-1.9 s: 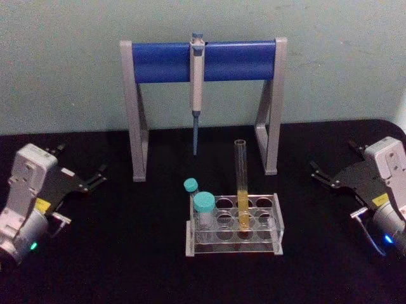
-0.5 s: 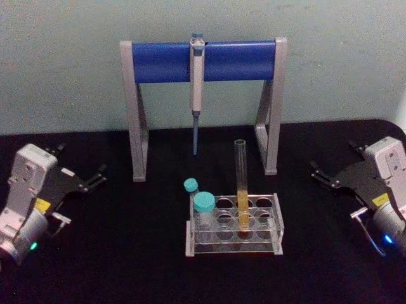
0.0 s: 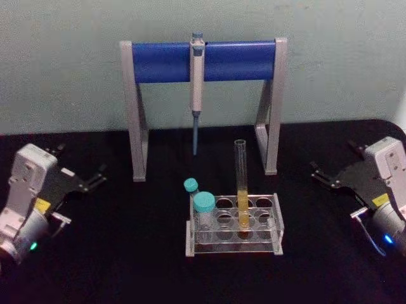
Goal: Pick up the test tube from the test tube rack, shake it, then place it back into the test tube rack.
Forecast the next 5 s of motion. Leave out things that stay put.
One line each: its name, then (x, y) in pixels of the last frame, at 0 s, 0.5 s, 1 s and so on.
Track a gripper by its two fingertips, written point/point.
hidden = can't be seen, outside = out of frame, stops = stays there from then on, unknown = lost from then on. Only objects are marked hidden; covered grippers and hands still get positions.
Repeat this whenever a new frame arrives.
robot's right gripper: (315, 162)/(351, 142) (315, 162)/(351, 142) (310, 163)/(346, 143) (282, 171)/(315, 150) (252, 185)/(280, 161) (233, 184)/(259, 159) (225, 180)/(251, 156) (223, 178)/(248, 155) (224, 177)/(248, 155) (229, 172)/(242, 160) (234, 169)/(240, 163)

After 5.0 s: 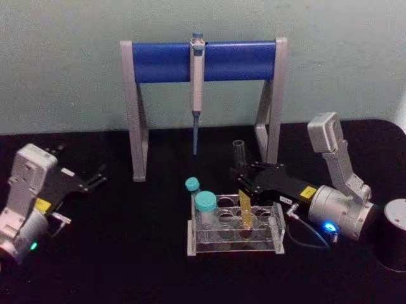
glass test tube with yellow liquid: (243, 185) (242, 184) (245, 179) (249, 167) (250, 148) (247, 134) (246, 133) (245, 132) (255, 136) (265, 139) (250, 151)
robot's right gripper: (234, 169)/(240, 163) (233, 168)/(239, 162) (237, 164)/(243, 158) (242, 154)/(249, 148) (244, 130)/(251, 124) (241, 118)/(248, 112) (239, 117)/(246, 111) (238, 117)/(246, 111) (239, 116)/(246, 111) (257, 121)/(265, 115) (248, 149)/(255, 142)

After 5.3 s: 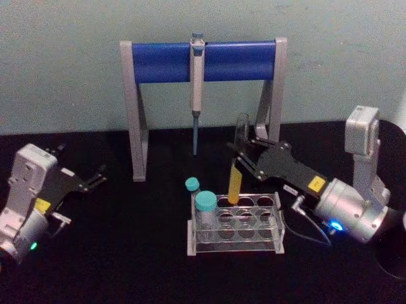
glass test tube with yellow liquid: (239, 158) (241, 134) (245, 147) (249, 160) (250, 155) (248, 138) (256, 135) (261, 147) (245, 155) (239, 144) (249, 134)
robot's right gripper: (231, 143)/(238, 136) (235, 119)/(242, 114) (254, 116)/(262, 111) (252, 141)/(260, 135) (230, 137)/(237, 130) (239, 118)/(247, 113) (247, 118)/(255, 113) (261, 129)/(269, 123) (235, 147)/(242, 140) (229, 126)/(236, 120) (245, 118)/(253, 112)

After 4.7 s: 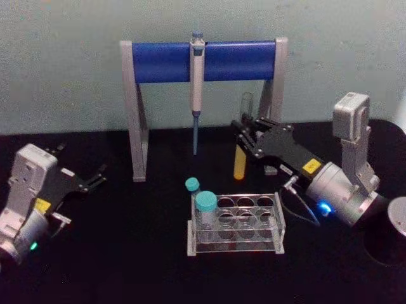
glass test tube with yellow liquid: (243, 136) (251, 134) (251, 134) (251, 135) (251, 135) (251, 143) (251, 151) (251, 160) (252, 166) (252, 170) (250, 177)
robot's right gripper: (237, 121)/(245, 115) (246, 118)/(253, 112) (244, 119)/(252, 113) (245, 119)/(252, 114) (245, 119)/(253, 113) (244, 121)/(252, 115) (246, 136)/(253, 130) (245, 145)/(252, 139) (246, 149)/(253, 143) (246, 154)/(253, 149) (244, 161)/(251, 156)

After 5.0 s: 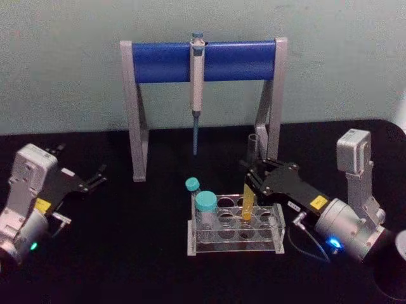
glass test tube with yellow liquid: (250, 177) (249, 184) (248, 186) (248, 187) (246, 187) stops
robot's right gripper: (244, 161)/(251, 156) (242, 168)/(249, 163) (242, 171)/(249, 166) (242, 172)/(248, 167) (239, 173)/(250, 165) (232, 178)/(257, 160) (232, 180)/(261, 159) (269, 182)/(303, 162) (297, 195)/(335, 185) (293, 206)/(329, 196) (293, 205)/(330, 195)

